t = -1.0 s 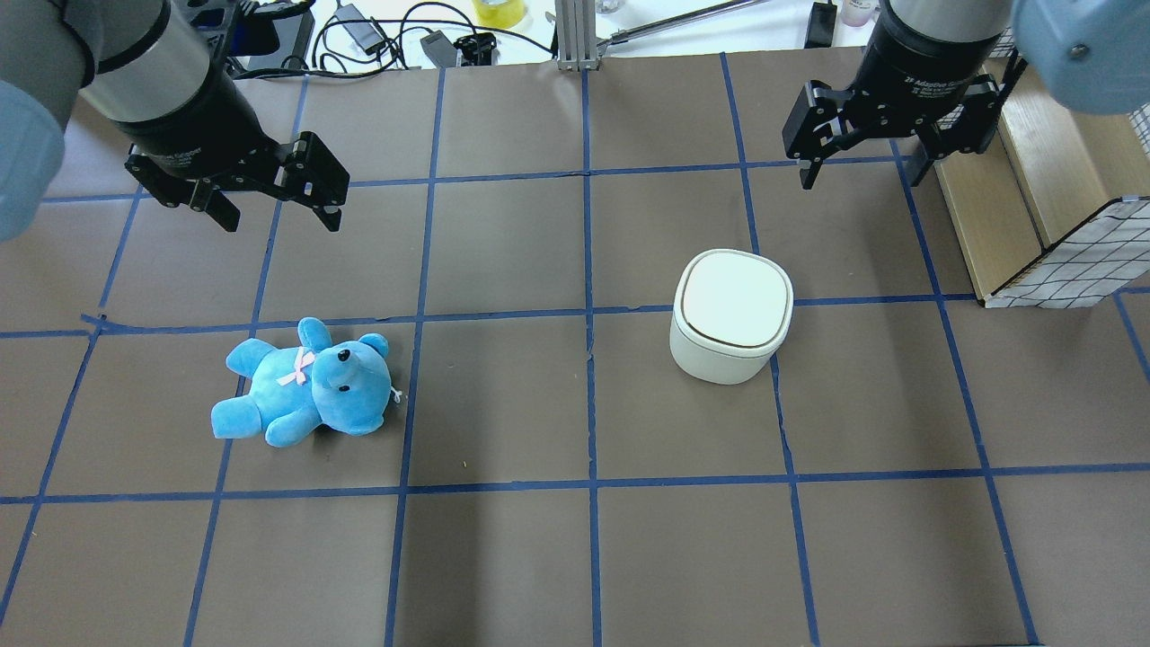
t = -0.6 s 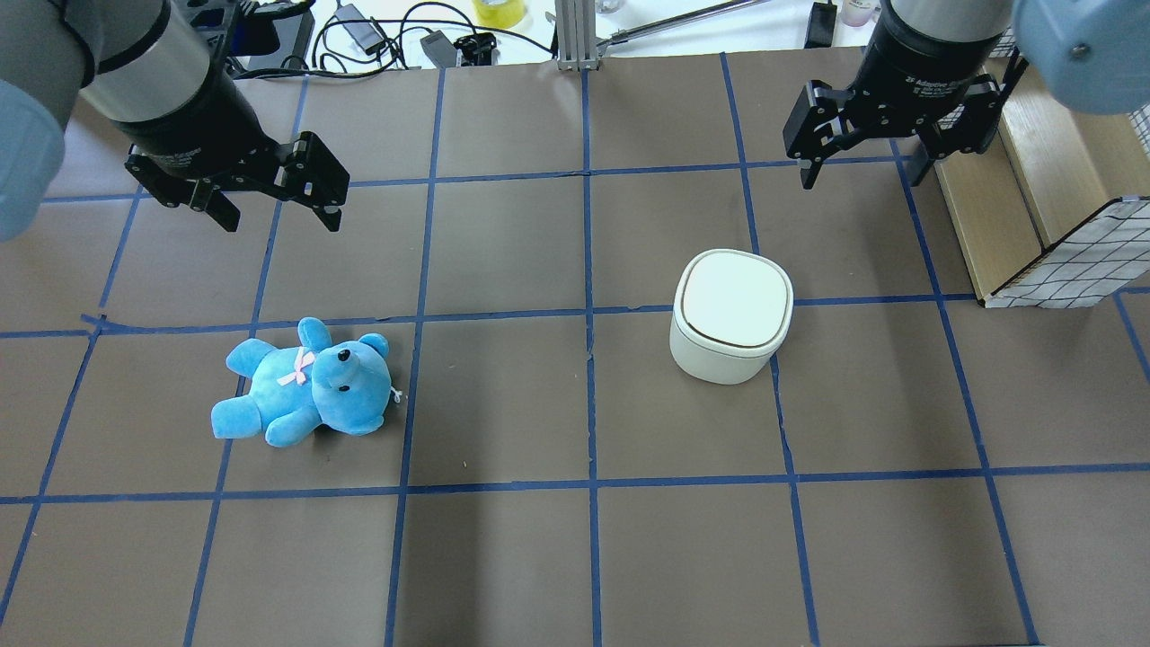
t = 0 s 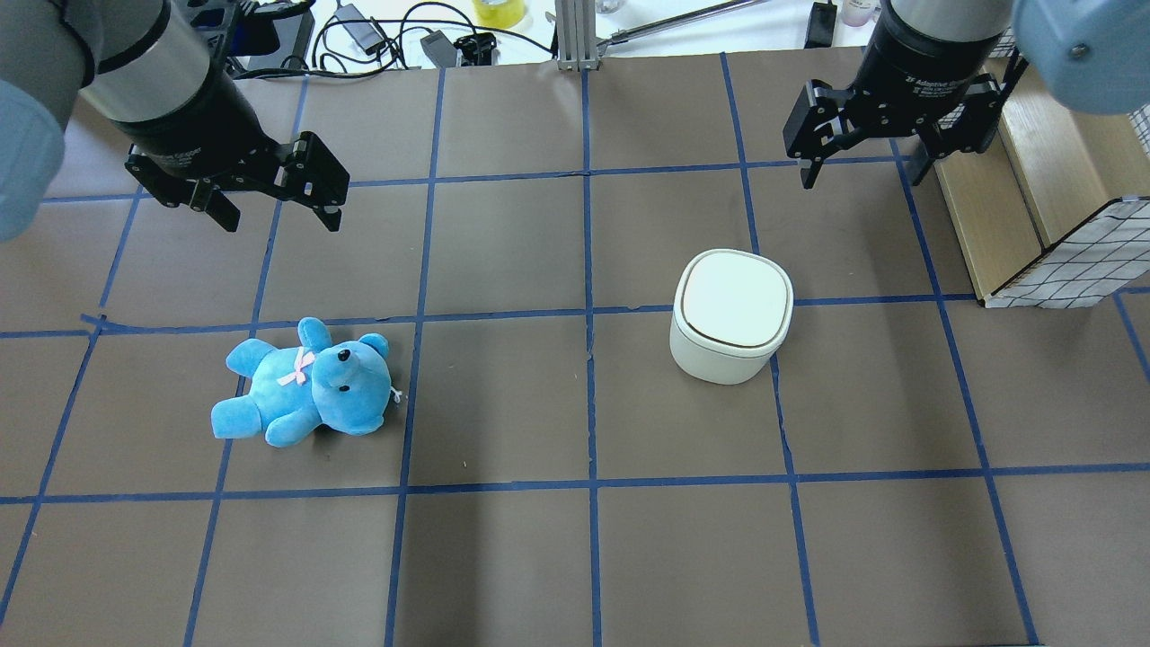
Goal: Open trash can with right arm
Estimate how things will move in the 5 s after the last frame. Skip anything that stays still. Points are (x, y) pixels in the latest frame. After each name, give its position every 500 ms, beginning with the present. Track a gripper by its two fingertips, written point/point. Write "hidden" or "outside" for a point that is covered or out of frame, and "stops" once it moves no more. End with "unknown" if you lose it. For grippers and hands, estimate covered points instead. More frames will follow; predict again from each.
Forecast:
robot's right gripper: (811, 179)/(908, 177) (810, 180)/(907, 178) (809, 179)/(906, 178) (798, 181)/(892, 179) (752, 212)/(780, 211) (746, 243)/(747, 243) (744, 249)/(745, 249) (741, 263)/(741, 263) (745, 295)/(745, 295) stops

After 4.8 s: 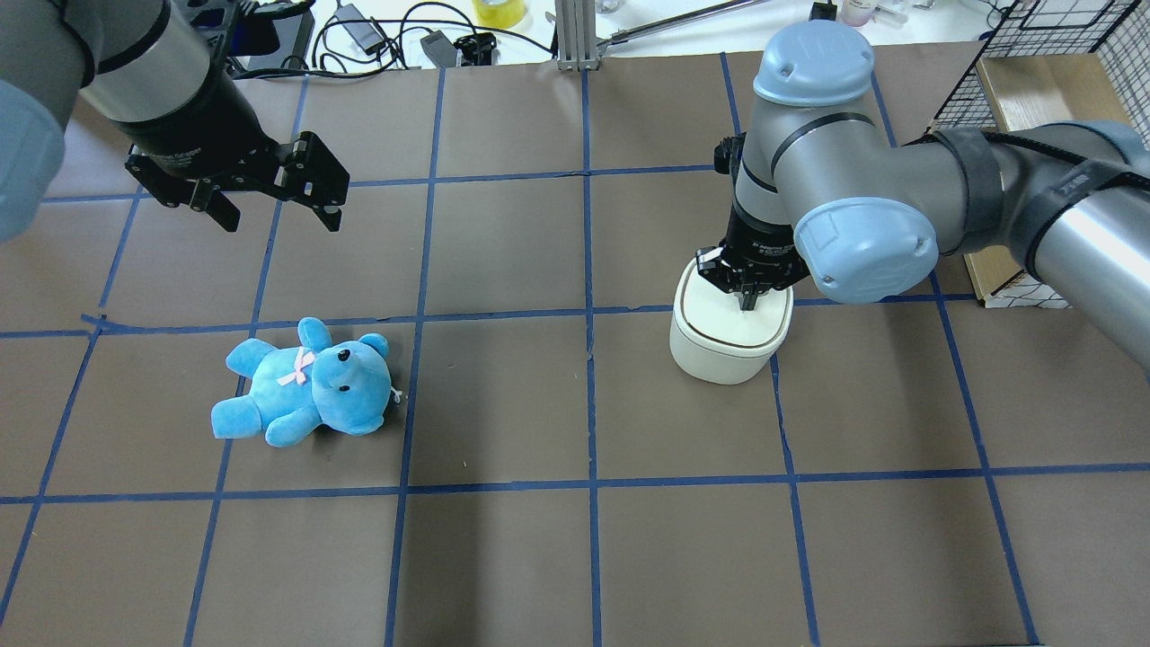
white trash can lid: (733, 298) (733, 295) (733, 293) (730, 287) (724, 280) (718, 273) stops
robot's right gripper: (748, 301)/(748, 301) (750, 303)/(750, 303) (751, 304)/(751, 304) (761, 276)/(762, 276) (776, 234)/(777, 234) (759, 185)/(814, 181) (775, 167)/(868, 160) (786, 192)/(881, 184) (820, 186)/(915, 177) (821, 182)/(917, 179) (808, 185)/(904, 183)

